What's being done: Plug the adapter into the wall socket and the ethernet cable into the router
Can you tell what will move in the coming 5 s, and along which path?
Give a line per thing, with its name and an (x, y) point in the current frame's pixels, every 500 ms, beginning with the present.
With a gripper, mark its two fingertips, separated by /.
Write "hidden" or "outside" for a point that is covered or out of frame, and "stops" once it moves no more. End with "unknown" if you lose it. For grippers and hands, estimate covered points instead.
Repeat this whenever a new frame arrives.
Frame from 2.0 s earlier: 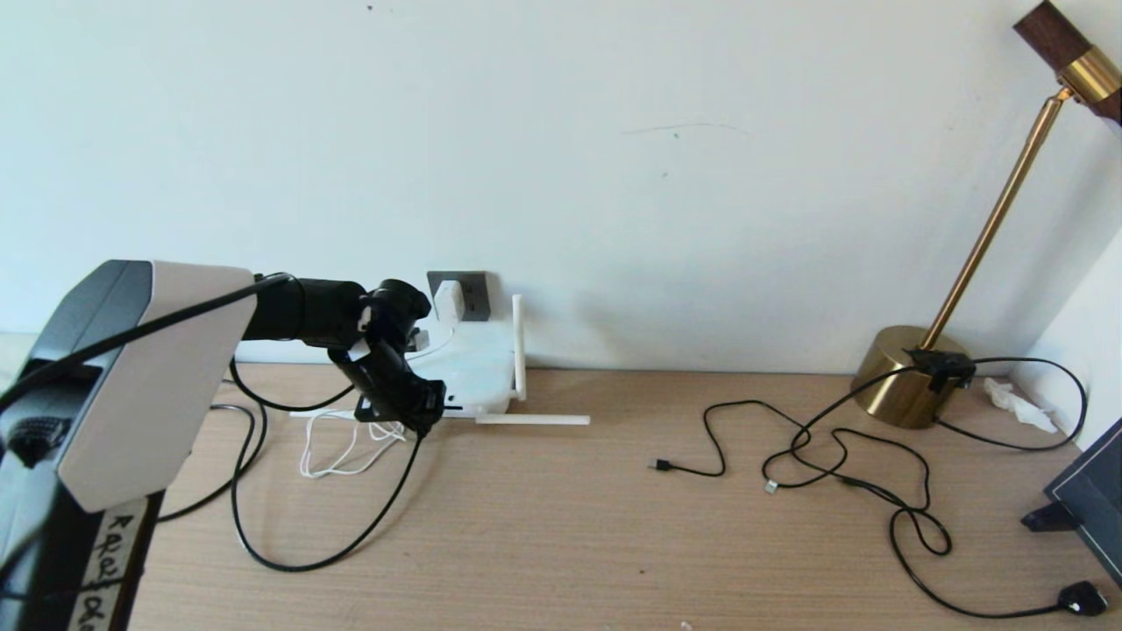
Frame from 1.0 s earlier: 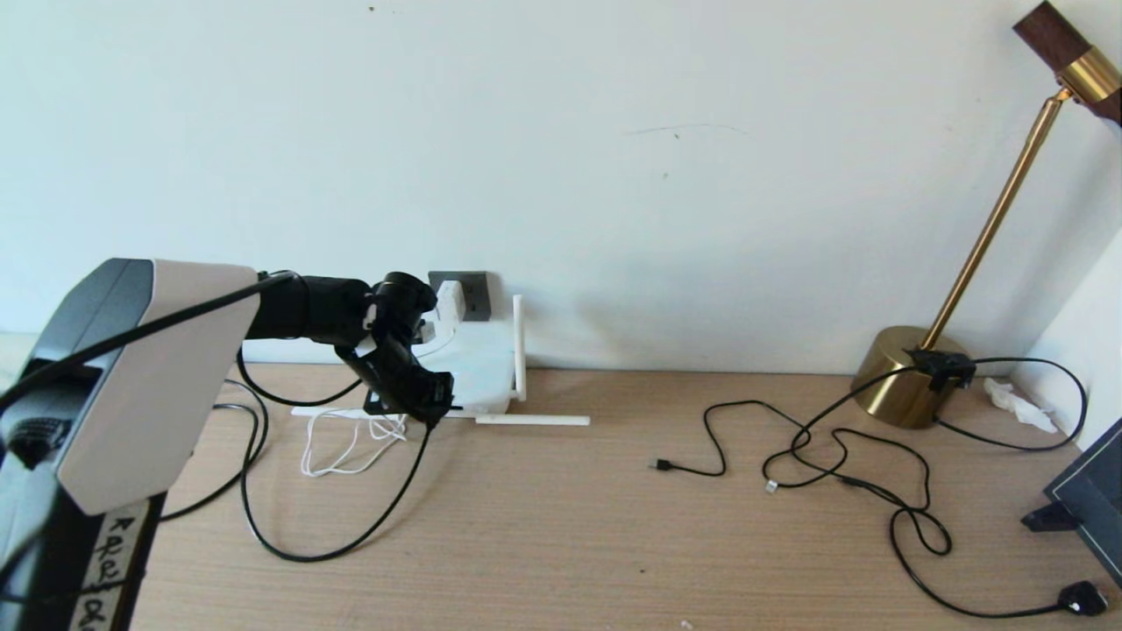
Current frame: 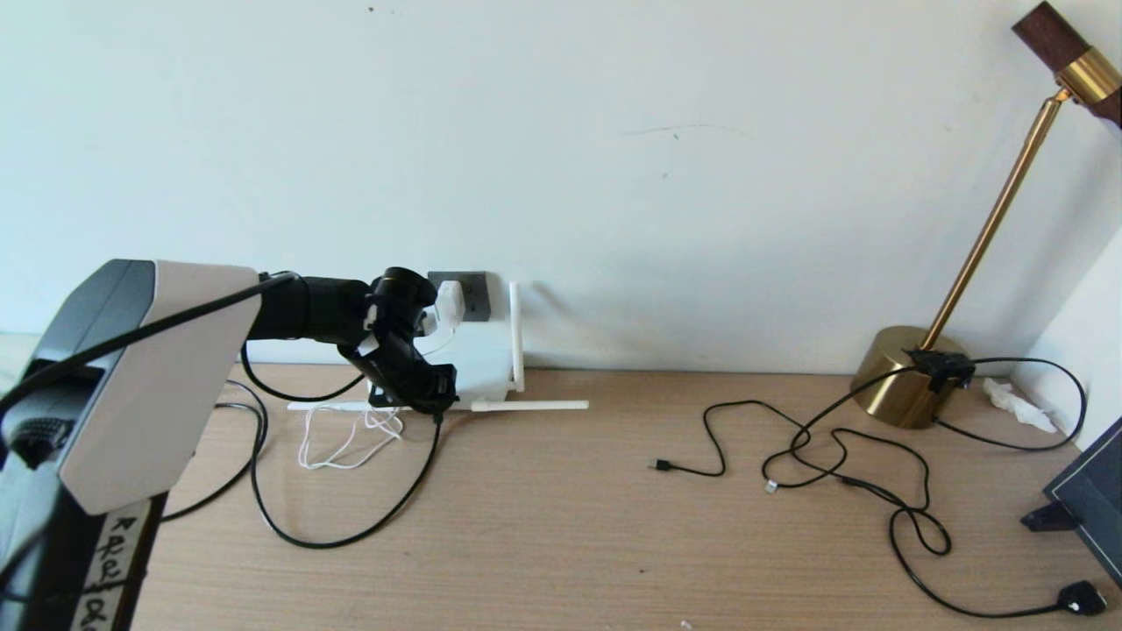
black ethernet cable: (263, 501) (263, 501) (261, 501) (257, 504) (231, 511) (200, 518) (175, 524) (187, 527) (195, 502) stops
left gripper: (433, 414)/(442, 414) (432, 412)/(440, 412) (431, 412)/(440, 412) (428, 412)/(437, 412) (401, 465)/(410, 465) (367, 531)/(377, 531) (341, 585)/(352, 586) (363, 556)/(372, 561) (378, 547)/(386, 554) (385, 545)/(394, 555) (388, 549)/(399, 560)

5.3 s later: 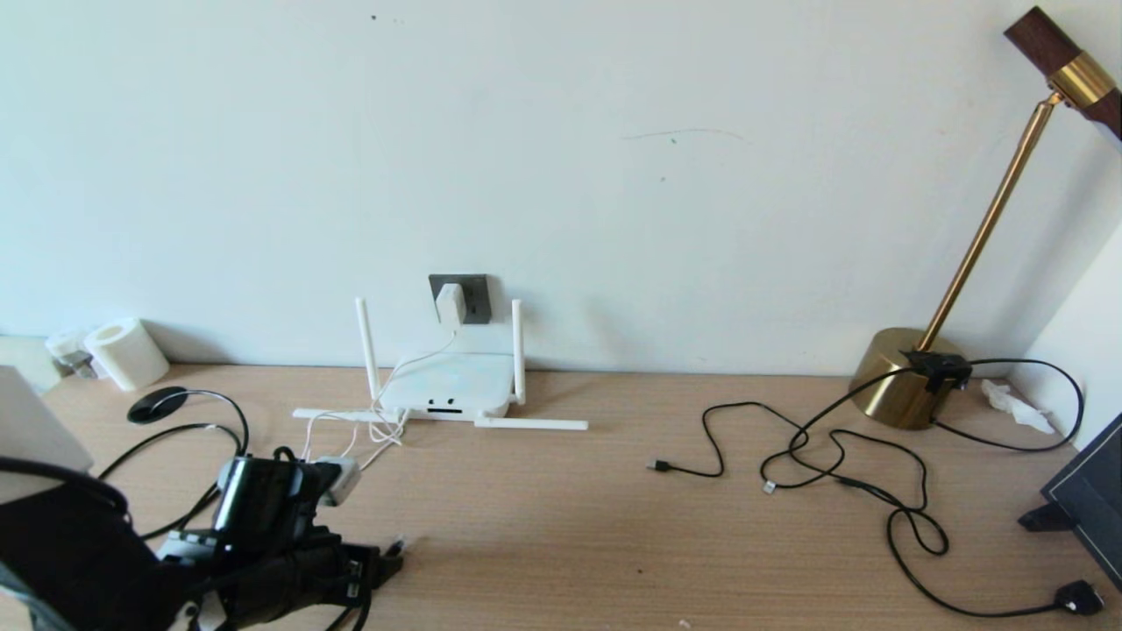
left gripper: (389, 550)/(401, 563) (385, 553)/(396, 565) (380, 556)/(391, 568) (372, 553)/(381, 564) (377, 550)/(386, 561) (380, 547)/(389, 557) (380, 547)/(388, 558) (377, 549)/(386, 559) (369, 551)/(378, 560) (362, 548)/(370, 558) (357, 542)/(365, 552)

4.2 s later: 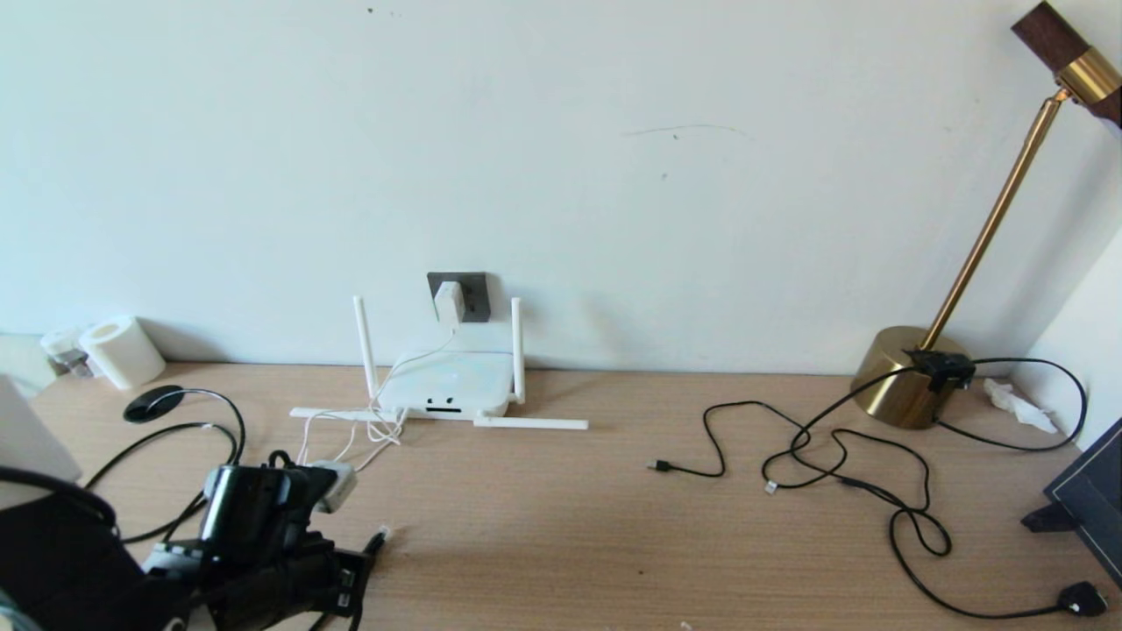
black ethernet cable: (189, 503) (194, 505) (199, 507) (215, 504) (274, 485) (322, 459) (348, 414) (428, 379) (500, 367) (536, 374) (536, 375)
left gripper: (365, 552)/(373, 561) (360, 546)/(368, 555) (355, 540)/(363, 550) (360, 526)/(368, 536) (404, 481)/(412, 493) (448, 443)/(455, 454) (493, 417)/(500, 428) (585, 358)/(592, 369) (721, 353)/(726, 366) (842, 399)/(845, 413) (851, 402)/(855, 416)
right gripper: outside outside outside outside outside outside outside (1111, 289)/(915, 443) (1013, 330)/(888, 432) (857, 392)/(841, 414) (820, 390)/(812, 415)

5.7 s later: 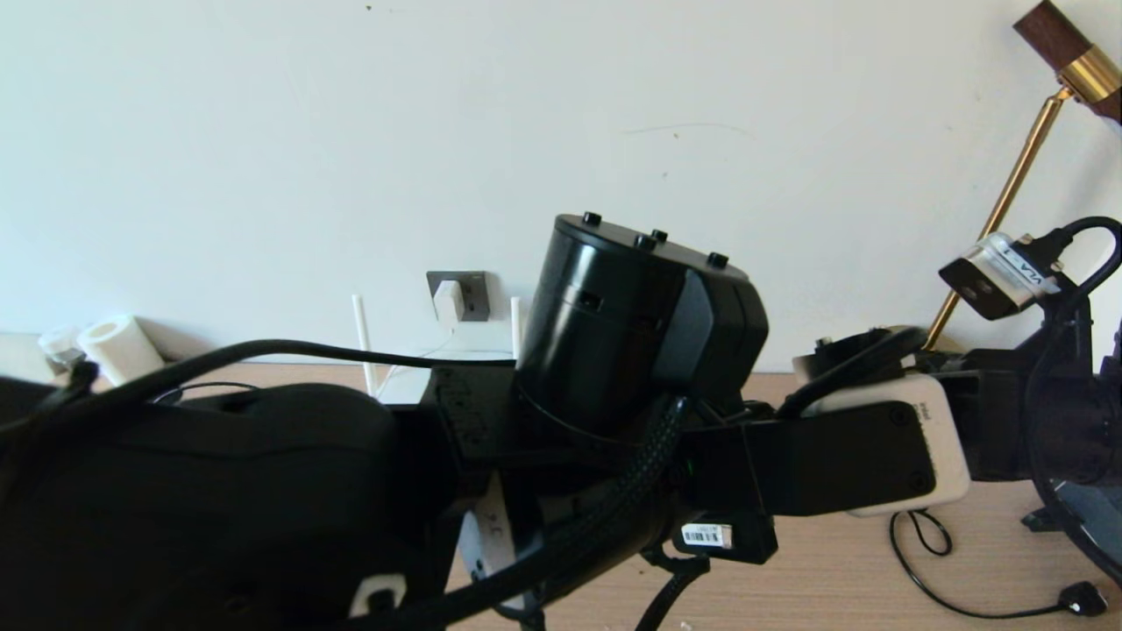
black ethernet cable: (514, 365) (511, 369) (508, 373) (490, 366) (472, 359) (457, 352) (468, 352) (466, 351) (465, 354) (465, 354) (474, 364)
left gripper: (868, 408)/(871, 422) (863, 406)/(867, 429) (859, 403)/(863, 436) (867, 353)/(869, 462) (875, 303)/(876, 488) (883, 256)/(882, 511) (899, 246)/(888, 494) (907, 223)/(896, 459) (874, 248)/(865, 461) (878, 265)/(873, 438) (900, 373)/(898, 389)
right gripper: (808, 396)/(806, 412) (813, 399)/(811, 415) (817, 401)/(815, 417) (829, 380)/(830, 401) (842, 358)/(844, 385) (854, 340)/(858, 371) (856, 358)/(863, 391) (858, 361)/(865, 394) (862, 359)/(867, 390) (858, 356)/(864, 388) (857, 348)/(864, 381)

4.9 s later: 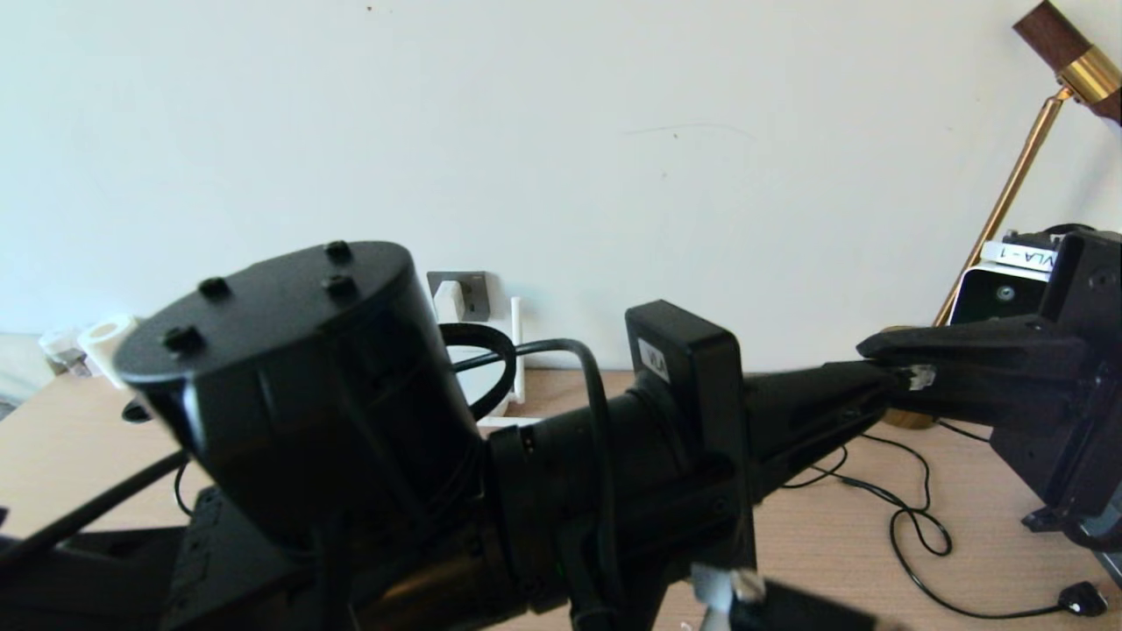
black ethernet cable: (473, 363) (474, 372) (465, 375) (458, 376) (457, 381) (463, 383) (475, 371) (487, 358) (490, 367) (493, 375) (494, 379)
left gripper: (899, 372)/(898, 387) (902, 381)/(901, 396) (896, 386)/(894, 400) (899, 386)/(898, 402) (893, 397)/(892, 414) (889, 393)/(886, 434) (906, 332)/(898, 443) (923, 270)/(911, 452) (920, 333)/(914, 423) (920, 384)/(918, 403) (929, 394)/(926, 408)
right gripper: (857, 347)/(864, 380) (857, 356)/(864, 388) (854, 359)/(861, 391) (856, 359)/(863, 390) (857, 360)/(865, 391) (864, 359)/(871, 390) (875, 361)/(881, 394) (886, 364)/(892, 398) (888, 365)/(894, 399) (892, 359)/(897, 404) (901, 344)/(899, 417)

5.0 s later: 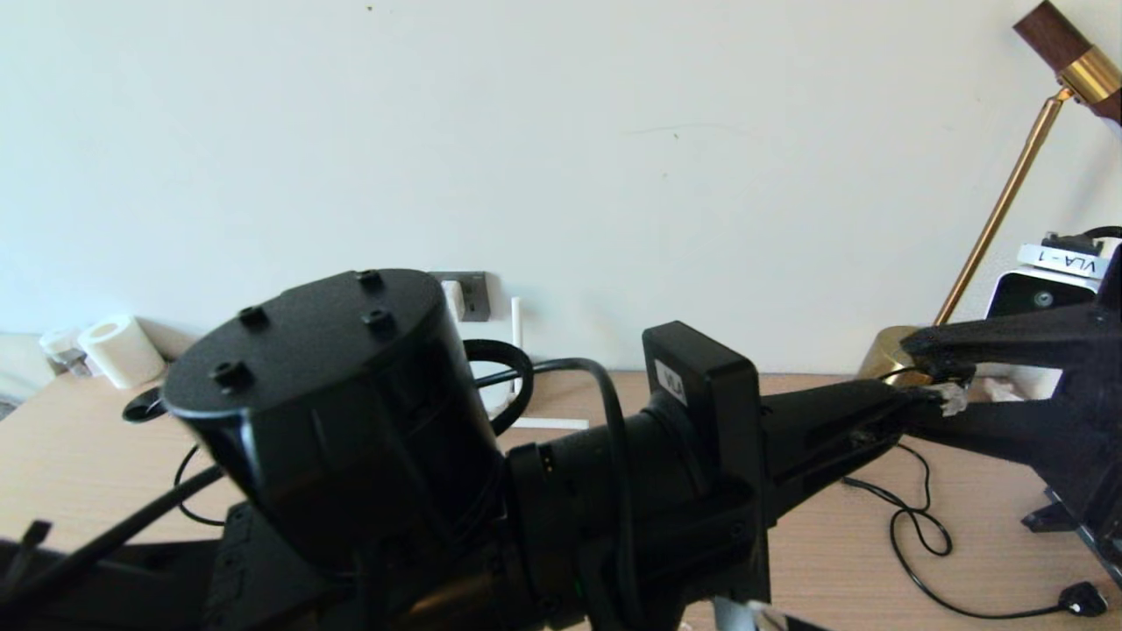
black ethernet cable: (494, 379) (459, 392) (366, 446) (308, 545) (270, 551) (265, 558) (278, 561) (279, 550) (280, 535) (282, 528) (283, 524)
left gripper: (929, 394)/(926, 408) (840, 375)/(841, 391) (575, 318)/(583, 332) (475, 373)/(482, 381) (421, 423)/(430, 429) (399, 433)/(408, 438) (393, 421)/(402, 426) stops
right gripper: (901, 344)/(899, 417) (914, 297)/(899, 416) (970, 324)/(992, 379) outside outside outside outside outside outside outside outside

